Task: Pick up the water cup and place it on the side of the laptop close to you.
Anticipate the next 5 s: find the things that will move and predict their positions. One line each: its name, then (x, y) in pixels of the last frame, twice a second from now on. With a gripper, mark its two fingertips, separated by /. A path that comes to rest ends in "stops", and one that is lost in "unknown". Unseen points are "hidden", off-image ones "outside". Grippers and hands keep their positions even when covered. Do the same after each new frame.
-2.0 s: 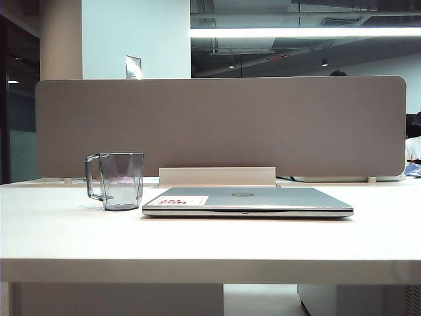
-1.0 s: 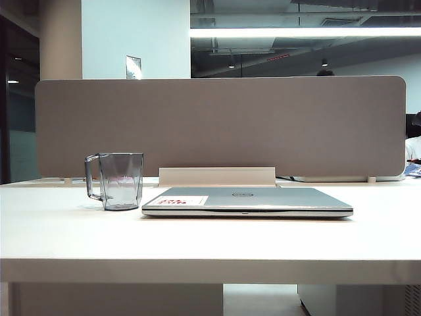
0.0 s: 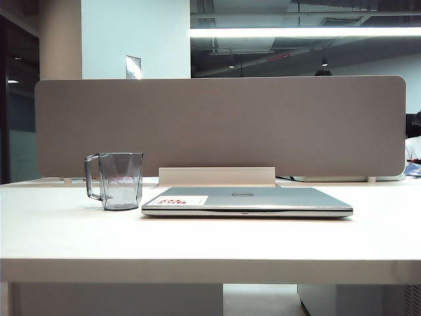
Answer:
clear cup with handle: (117, 181) (117, 181) (117, 181) (117, 181) (117, 181) (117, 181) (117, 181) (117, 180) (116, 178) (112, 145) (136, 109)
robot's left gripper: outside (27, 123)/(28, 123) (57, 152)/(58, 152) (77, 163)/(80, 164) (88, 181)/(91, 182) (85, 173)/(92, 174) (91, 180)/(97, 181) (95, 185)/(101, 186) (98, 182)/(100, 182) (94, 150)/(95, 150) (112, 120)/(113, 119)
robot's right gripper: outside outside outside outside outside (410, 26)/(411, 26) (371, 31)/(371, 31) (354, 37)/(354, 37) (354, 39)/(354, 39) (358, 43)/(358, 43) (362, 45)/(362, 45)

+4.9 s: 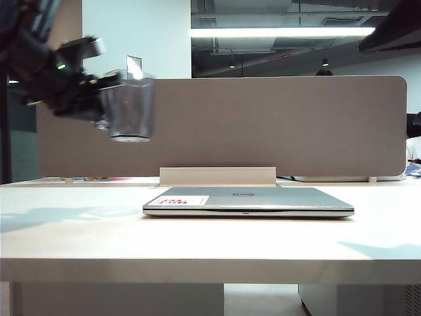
clear cup with handle: (128, 107) (183, 120) (217, 129) (231, 168) (230, 171) (242, 186) (249, 193) (251, 194) (238, 194) stops
robot's left gripper: (104, 121)/(105, 121) (145, 134)/(146, 134) (170, 140)/(171, 140) (180, 180)/(182, 180) (185, 179)/(187, 179) (200, 200)/(201, 200) (201, 201)/(207, 201) (201, 200)/(215, 201) (186, 207)/(204, 211) (176, 195)/(195, 200) (147, 124)/(158, 127)
robot's right gripper: (362, 44)/(362, 45) (362, 45)/(362, 45) (362, 45)/(362, 45) (359, 44)/(359, 44) (358, 48)/(359, 48) (358, 48)/(359, 48) (358, 48)/(359, 48) (358, 48)/(359, 48) (359, 48)/(359, 48) (360, 54)/(360, 54) (338, 56)/(338, 57)

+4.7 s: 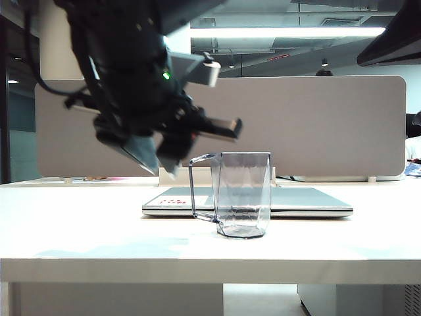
robot's left gripper: (156, 169)/(174, 173) (145, 116)/(149, 117) (136, 137)/(139, 138) (118, 147)/(120, 148) (146, 139)/(146, 139) (178, 178)/(179, 178) (193, 176)/(193, 177) (191, 191)/(191, 191) (198, 190)/(199, 190) (223, 191)/(223, 191) (233, 188)/(233, 188)
robot's right gripper: (360, 57)/(360, 57) (299, 89)/(299, 89) (257, 154)/(257, 154) (244, 159)/(245, 159) (230, 148)/(230, 148) (234, 161)/(235, 161) (247, 173)/(247, 173) (249, 185)/(249, 185) (252, 182)/(253, 182) (261, 182)/(261, 182) (280, 192)/(281, 192)

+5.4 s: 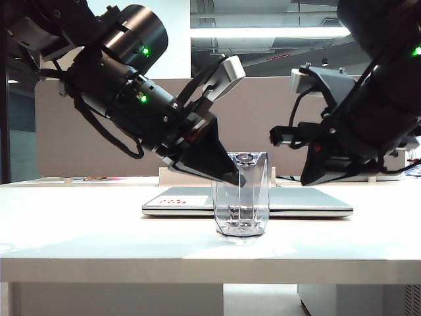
clear cup with handle: (240, 194) (247, 194) (247, 194) (249, 194) (254, 194) (256, 194) (257, 194) (257, 194) (257, 194) (260, 194) (265, 195)
robot's left gripper: (243, 184)/(244, 184) (237, 198)/(237, 198) (257, 198)/(258, 198) (264, 190)/(265, 190) (282, 205)/(283, 205) (287, 198)/(288, 198) (243, 179)/(244, 179) (208, 123)/(209, 123) (199, 133)/(200, 133) stops
robot's right gripper: (300, 180)/(301, 180) (317, 185)/(317, 185) (319, 170)/(320, 170) (324, 169)/(325, 169) (335, 162)/(335, 162) (343, 151)/(343, 151) (323, 163)/(343, 164) (280, 190)/(318, 197) (274, 193)/(312, 200) (282, 193)/(320, 196) (297, 192)/(335, 193)

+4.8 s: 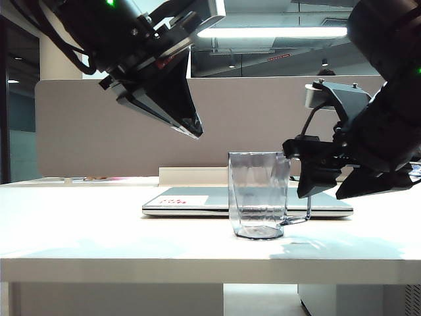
robot's left gripper: (197, 134)/(198, 134) (197, 134)/(198, 134) (197, 134)/(198, 134) (194, 134)/(195, 134) (173, 111)/(174, 111) (85, 75)/(86, 75) outside outside outside outside outside
robot's right gripper: (296, 192)/(335, 193) (292, 195)/(330, 198) (299, 191)/(338, 196) (369, 118)/(369, 118) outside outside outside stops

